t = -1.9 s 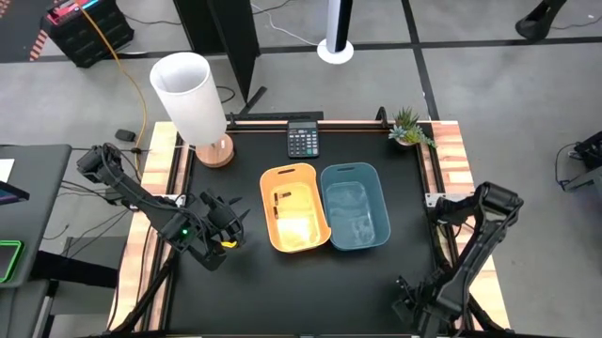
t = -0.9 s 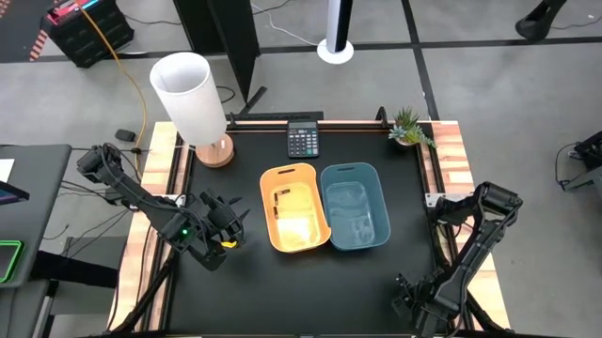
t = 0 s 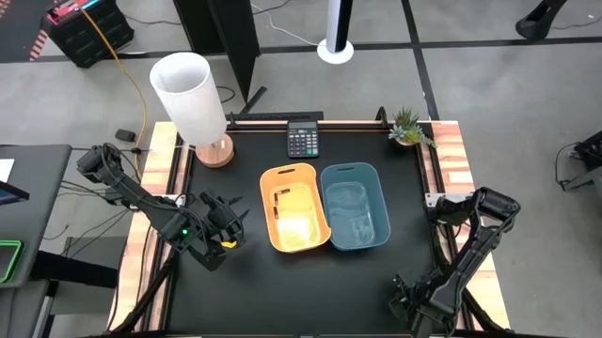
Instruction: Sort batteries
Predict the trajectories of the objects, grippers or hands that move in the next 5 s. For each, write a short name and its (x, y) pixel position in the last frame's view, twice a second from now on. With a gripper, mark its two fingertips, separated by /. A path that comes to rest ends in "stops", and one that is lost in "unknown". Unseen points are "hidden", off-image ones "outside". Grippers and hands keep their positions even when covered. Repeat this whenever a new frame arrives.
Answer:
right gripper: (404, 294)/(411, 289) (404, 294)/(409, 290) (401, 296)/(405, 292) (395, 299)/(400, 295) (387, 304)/(390, 300) (378, 297)/(381, 292) (377, 297)/(380, 292) (381, 309)/(384, 304) (388, 326)/(390, 321) outside outside

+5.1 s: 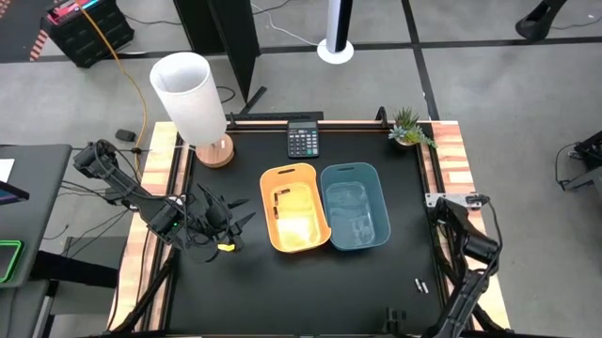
right gripper: outside outside (377, 336)/(379, 333) (375, 336)/(377, 332) (369, 335)/(371, 330) (363, 332)/(365, 327) (361, 329)/(363, 324) (367, 315)/(370, 311) (374, 302)/(377, 297) (379, 292)/(382, 288) (382, 289)/(385, 284)

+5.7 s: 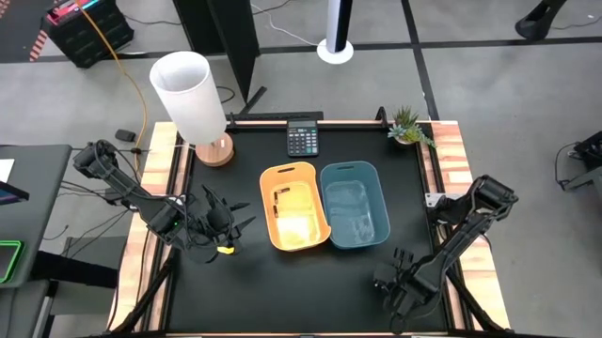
right gripper: (386, 284)/(388, 279) (386, 284)/(388, 279) (383, 284)/(386, 279) (376, 277)/(379, 272) (369, 256)/(372, 252) (355, 214)/(357, 209) (360, 213)/(360, 202) (403, 240)/(407, 227) (414, 283)/(422, 273) (411, 292)/(420, 283) (411, 289)/(421, 282)

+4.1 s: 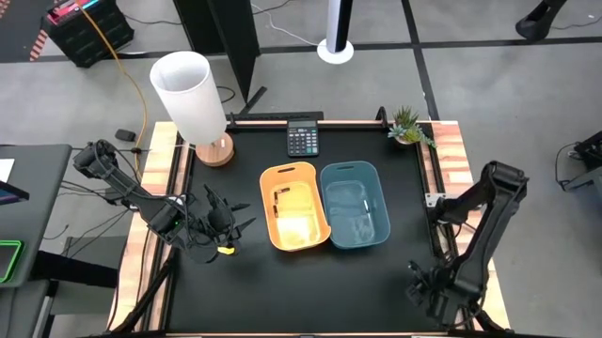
silver battery: (366, 206) (366, 206) (366, 206) (366, 206) (366, 206) (364, 203) (361, 198) (358, 195) (352, 196) (345, 195) (342, 193)
blue plastic basket: (355, 205) (355, 205) (355, 205) (355, 205) (355, 205) (353, 202) (351, 197) (348, 194) (347, 194) (347, 193) (346, 189)
right gripper: (414, 292)/(423, 283) (410, 292)/(420, 284) (411, 289)/(421, 282) (412, 286)/(420, 281) (397, 286)/(406, 278) (374, 274)/(381, 262) (360, 259)/(365, 247) (360, 259)/(365, 246) (365, 268)/(371, 256) (362, 262)/(367, 250) (360, 256)/(365, 244)

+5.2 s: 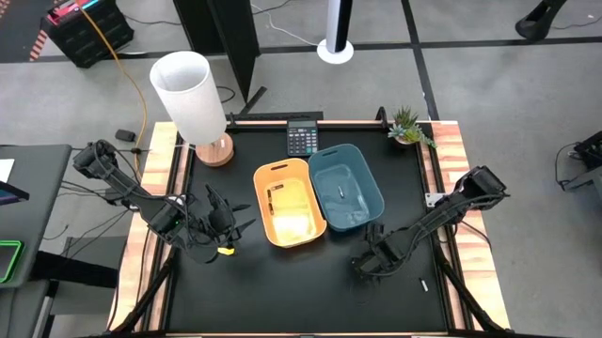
right gripper: (361, 254)/(365, 242) (362, 253)/(365, 244) (363, 252)/(365, 245) (359, 251)/(361, 245) (353, 249)/(355, 244) (347, 248)/(349, 243) (335, 212)/(336, 207) (332, 195)/(332, 190) (340, 202)/(340, 190) (378, 241)/(382, 229) (409, 299)/(419, 288)

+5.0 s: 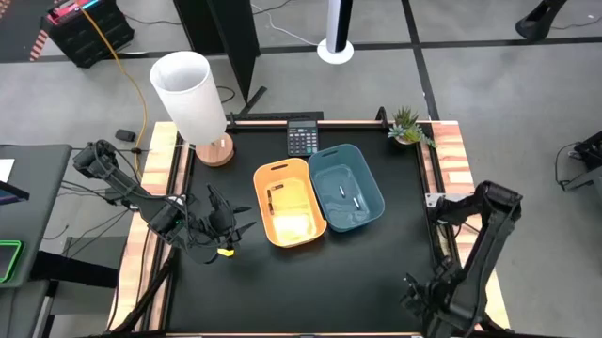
right gripper: (409, 299)/(419, 288) (417, 294)/(426, 284) (418, 291)/(428, 283) (418, 288)/(429, 281) (418, 288)/(429, 281) (419, 288)/(428, 282) (420, 286)/(427, 283) (415, 285)/(420, 281) (403, 283)/(408, 279) (388, 276)/(392, 272) (375, 254)/(379, 250)

